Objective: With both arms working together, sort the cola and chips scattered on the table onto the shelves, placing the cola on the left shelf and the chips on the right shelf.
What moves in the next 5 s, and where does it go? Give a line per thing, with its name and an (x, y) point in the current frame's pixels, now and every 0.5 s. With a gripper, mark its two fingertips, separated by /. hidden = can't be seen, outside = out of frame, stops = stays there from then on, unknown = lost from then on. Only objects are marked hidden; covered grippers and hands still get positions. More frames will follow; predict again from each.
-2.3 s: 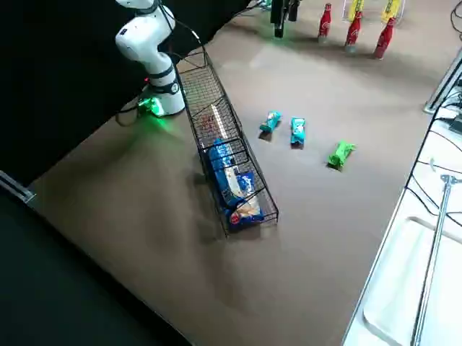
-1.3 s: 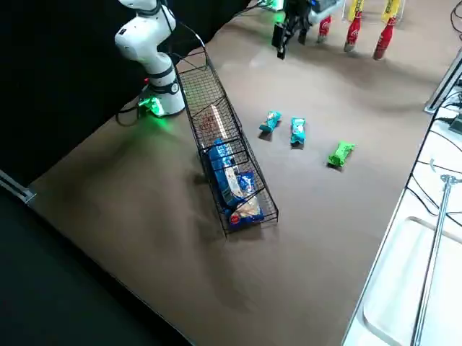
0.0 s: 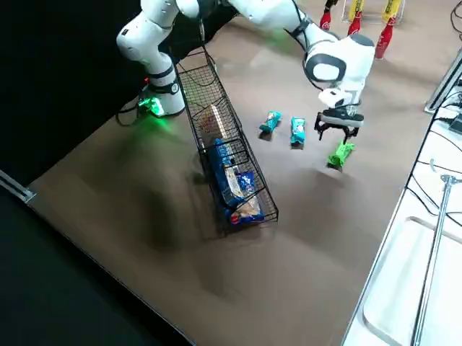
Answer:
green chip bag: (341, 154) (341, 154) (340, 154) (329, 145) (296, 119) (264, 92) (237, 85) (225, 103) (227, 113) (229, 123) (229, 130)
robot's left gripper: (327, 12)/(334, 4) (330, 11)/(337, 4) outside (387, 16)/(391, 9) (395, 20)/(399, 13) (393, 24)/(397, 18) (389, 27)/(393, 21) (385, 27)/(389, 21) (387, 26)/(390, 21) stops
robot's right gripper: (322, 138)/(344, 142) (326, 144)/(347, 148) (330, 148)/(344, 151) (345, 147)/(349, 148) (314, 119)/(318, 119) (270, 82)/(274, 83) (227, 80)/(231, 80) (225, 99)/(229, 99) (222, 119)/(226, 120) (221, 119)/(234, 119) (221, 113)/(234, 114)

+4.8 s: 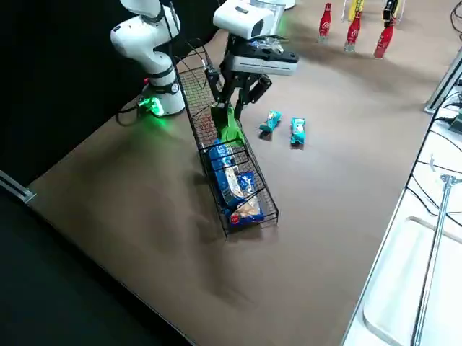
green chip bag: (230, 128) (228, 131) (225, 134) stops
teal chip bag: (297, 131) (297, 131) (297, 131) (297, 131) (297, 131) (297, 131) (297, 131) (296, 130) (286, 107) (271, 90) (233, 91)
robot's left gripper: (387, 25)/(389, 22) (393, 8)/(394, 5) outside outside outside outside outside outside outside outside outside
robot's right gripper: (223, 115)/(236, 116) (217, 114)/(229, 115) (234, 90)/(247, 91) (272, 69)/(290, 68) (284, 106)/(303, 107) (291, 114)/(307, 115) (288, 125)/(303, 127) (295, 127)/(300, 128) (300, 113)/(306, 115) (266, 85)/(273, 86) (218, 72)/(226, 74)

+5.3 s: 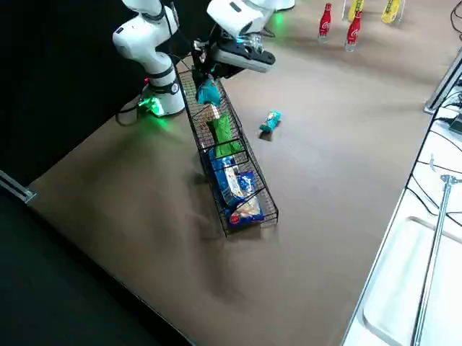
teal chip bag: (207, 92) (209, 95) (212, 99) stops
teal chip bag: (271, 122) (271, 122) (271, 122) (271, 122) (271, 122) (271, 122) (271, 122) (272, 116) (275, 100) (279, 83) (266, 72)
red cola bottle: (353, 32) (353, 32) (353, 32) (353, 32) (353, 32) (353, 32) (358, 24) (365, 14) hidden hidden hidden
robot's left gripper: outside outside (358, 15)/(366, 5) (357, 18)/(363, 10) (353, 21)/(358, 15) (354, 21)/(356, 17) (355, 20)/(357, 17) outside outside outside outside
robot's right gripper: (202, 83)/(209, 85) (209, 86)/(216, 87) (203, 85)/(222, 88) (229, 71)/(248, 71) (262, 71)/(284, 70) (267, 92)/(289, 96) (260, 110)/(278, 114) (259, 115)/(275, 121) (273, 123)/(279, 125) (288, 100)/(290, 101) (256, 58)/(258, 59)

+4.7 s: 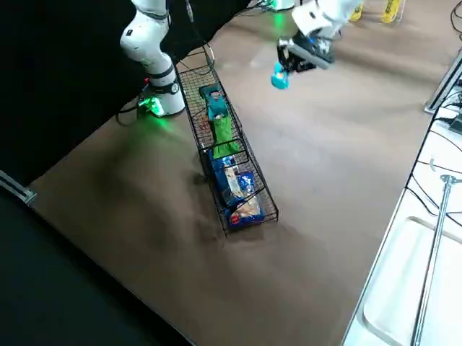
teal chip bag: (280, 75) (253, 69) (226, 63) (207, 59) (204, 62) (202, 66) (200, 71) stops
robot's left gripper: outside outside outside outside outside outside outside (329, 3)/outside (323, 9)/(331, 3) stops
robot's right gripper: (278, 71)/(280, 72) (242, 50)/(244, 51) (215, 46)/(218, 47) (208, 60)/(211, 62) (204, 61)/(207, 62) (203, 62)/(214, 65) (210, 60)/(221, 63) (259, 64)/(270, 62) (288, 61)/(298, 56) (288, 64)/(299, 56) (283, 61)/(296, 50)

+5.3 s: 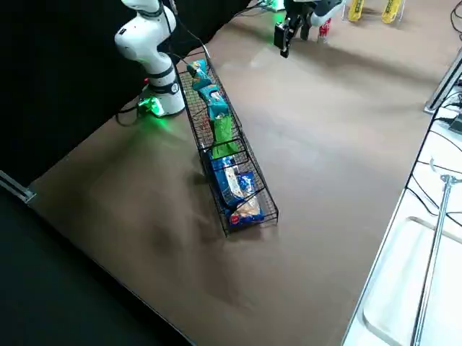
robot's left gripper: (325, 10)/(330, 6) (327, 11)/(332, 6) (327, 11)/(332, 7) (327, 11)/(330, 8) (327, 11)/(329, 8) outside outside outside outside outside outside
robot's right gripper: (284, 56)/(302, 40) (275, 50)/(291, 32) (271, 45)/(286, 27) (273, 44)/(286, 27) (277, 45)/(288, 28) (274, 47)/(286, 31) stops

